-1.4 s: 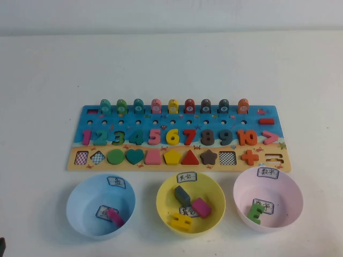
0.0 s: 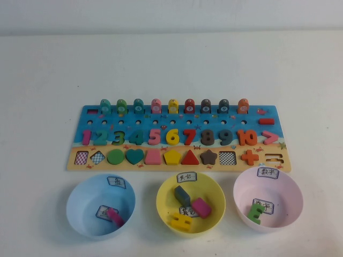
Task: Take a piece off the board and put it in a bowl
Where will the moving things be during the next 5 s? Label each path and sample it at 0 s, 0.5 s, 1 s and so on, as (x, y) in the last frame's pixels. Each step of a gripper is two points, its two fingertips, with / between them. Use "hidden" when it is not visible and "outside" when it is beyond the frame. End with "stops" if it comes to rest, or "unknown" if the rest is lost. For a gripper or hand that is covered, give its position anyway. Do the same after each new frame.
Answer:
green fish piece numbered 3: (122, 107) (122, 107) (122, 107) (122, 107) (122, 107) (122, 107) (122, 107) (122, 107) (121, 107) (121, 102) (118, 114)
robot's left gripper: outside (10, 194)/(10, 194) (24, 130)/(24, 130) (90, 104)/(90, 104) (122, 89)/(123, 89) (111, 98)/(126, 101) (114, 97)/(128, 100) (114, 103)/(128, 106) (117, 105)/(127, 106) (117, 100)/(126, 101) (123, 79)/(131, 81)

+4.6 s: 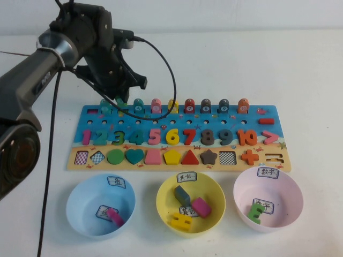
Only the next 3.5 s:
green fish piece numbered 3: (121, 101) (117, 117) (113, 154) (107, 224) (91, 223) (99, 218) stops
robot's left gripper: (117, 96)/(125, 98) (126, 77)/(135, 79) (93, 173)/(103, 178) (91, 213)/(105, 219) (91, 175)/(95, 177) (54, 184)/(54, 184) (20, 197)/(20, 197) outside

